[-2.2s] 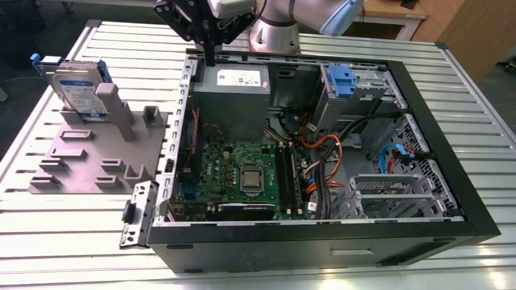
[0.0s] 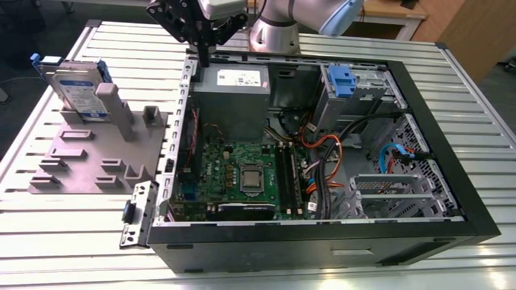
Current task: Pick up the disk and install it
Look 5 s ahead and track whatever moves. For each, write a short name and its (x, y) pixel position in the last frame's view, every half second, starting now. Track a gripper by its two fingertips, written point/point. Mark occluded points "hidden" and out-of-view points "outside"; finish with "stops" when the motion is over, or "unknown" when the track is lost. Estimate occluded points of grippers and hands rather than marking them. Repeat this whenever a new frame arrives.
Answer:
gripper: (208, 64)/(208, 64) (207, 64)/(207, 64) (207, 64)/(206, 64) (206, 64)/(206, 64) (206, 64)/(205, 64) (202, 64)/(201, 64) (200, 64)/(200, 64) stops

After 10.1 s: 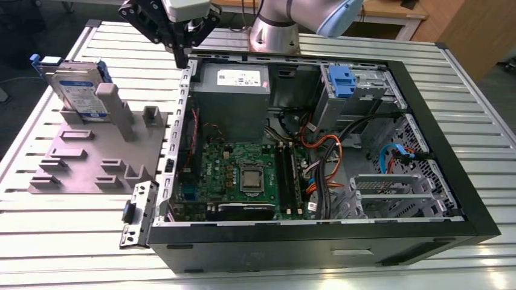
gripper: (186, 65)/(186, 65) (186, 65)/(185, 65) (185, 65)/(184, 65) (183, 65)/(183, 65) (183, 65)/(182, 65) (182, 66)/(182, 66) (181, 66)/(181, 66) (180, 66)/(180, 66) (178, 66)/(177, 66) stops

